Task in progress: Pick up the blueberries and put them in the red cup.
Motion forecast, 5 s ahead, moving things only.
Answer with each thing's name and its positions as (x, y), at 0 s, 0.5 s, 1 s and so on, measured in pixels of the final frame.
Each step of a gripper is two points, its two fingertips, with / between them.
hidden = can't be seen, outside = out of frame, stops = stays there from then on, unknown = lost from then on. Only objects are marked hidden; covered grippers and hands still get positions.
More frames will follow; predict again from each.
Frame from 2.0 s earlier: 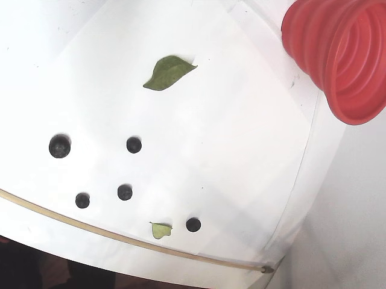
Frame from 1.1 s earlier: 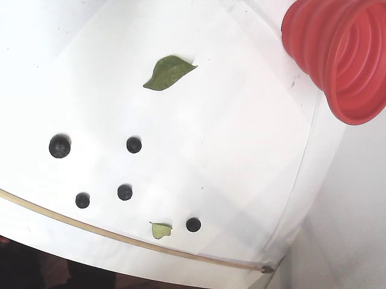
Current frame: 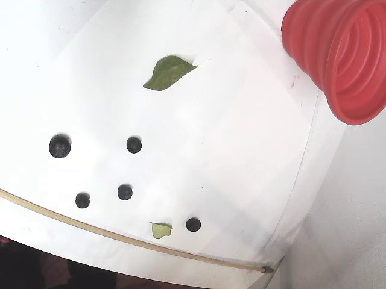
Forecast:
black gripper with pink fingertips: outside outside outside outside outside outside outside (122, 270)/(148, 269) (118, 239)/(145, 240) (110, 210)/(138, 213) (109, 184)/(138, 189)

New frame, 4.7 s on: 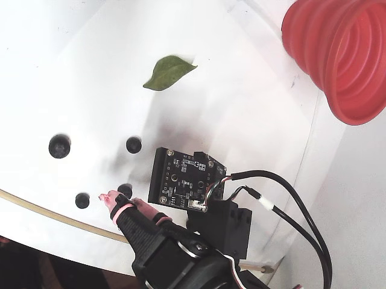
black gripper with pink fingertips: (104, 197)/(133, 201) (112, 172)/(142, 179) (117, 156)/(147, 164) (116, 148)/(146, 157) (113, 141)/(143, 150) (112, 138)/(141, 146) (115, 138)/(142, 146) (116, 138)/(144, 146) (119, 137)/(145, 145) (127, 132)/(151, 139) (133, 127)/(157, 134)

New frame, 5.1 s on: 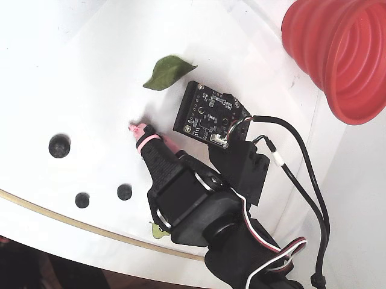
small dark blueberry: hidden hidden hidden hidden hidden (236, 178) (279, 162) (315, 146) (334, 131) (352, 116) (366, 105)
black gripper with pink fingertips: (133, 127)/(157, 134) (126, 134)/(149, 138) (140, 135)/(164, 139) (153, 152)/(175, 154) (184, 174)/(203, 176) (227, 170)/(242, 179) (274, 153)/(283, 168) (313, 136)/(318, 155) (332, 121)/(336, 141) (350, 106)/(353, 127) (365, 96)/(366, 118)

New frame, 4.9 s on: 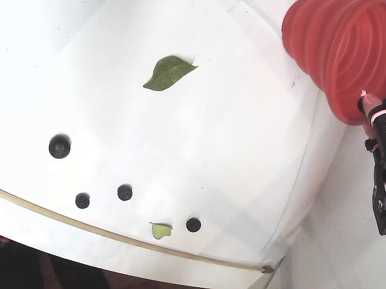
black gripper with pink fingertips: (364, 95)/(366, 117) (366, 98)/(368, 121) (355, 121)/(358, 141) (315, 168)/(323, 181) (262, 209)/(279, 213) (217, 244)/(241, 243) (180, 256)/(205, 255) (152, 247)/(180, 247) (146, 214)/(174, 218) (123, 217)/(151, 220) (104, 218)/(131, 222)

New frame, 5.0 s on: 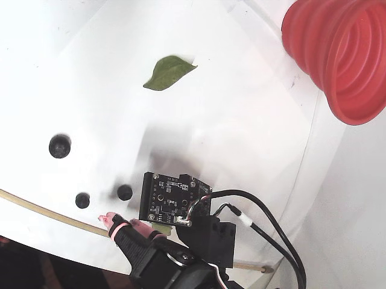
small dark blueberry: (125, 192) (125, 191) (125, 191) (125, 191) (126, 192) (127, 193) hidden hidden hidden hidden (246, 189)
black gripper with pink fingertips: (104, 218)/(131, 222) (105, 206)/(132, 211) (106, 194)/(133, 200) (108, 187)/(134, 193) (110, 188)/(135, 193) (113, 188)/(135, 193) (127, 188)/(148, 191) (157, 185)/(179, 187) (175, 194)/(195, 195) (201, 196)/(219, 199) (238, 180)/(252, 190)

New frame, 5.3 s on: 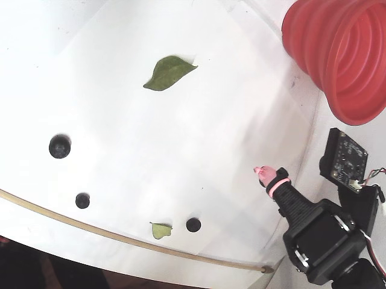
small dark blueberry: (267, 180) (300, 167) (319, 157) (344, 145) (372, 132) hidden hidden hidden hidden hidden hidden
black gripper with pink fingertips: (259, 170)/(271, 184) (294, 157)/(302, 174) (314, 146)/(321, 166) (341, 133)/(345, 155) (369, 117)/(371, 140) (363, 96)/(367, 123) (365, 94)/(368, 122) (350, 117)/(355, 142) (310, 165)/(322, 182) (260, 215)/(280, 221) (219, 250)/(244, 246)

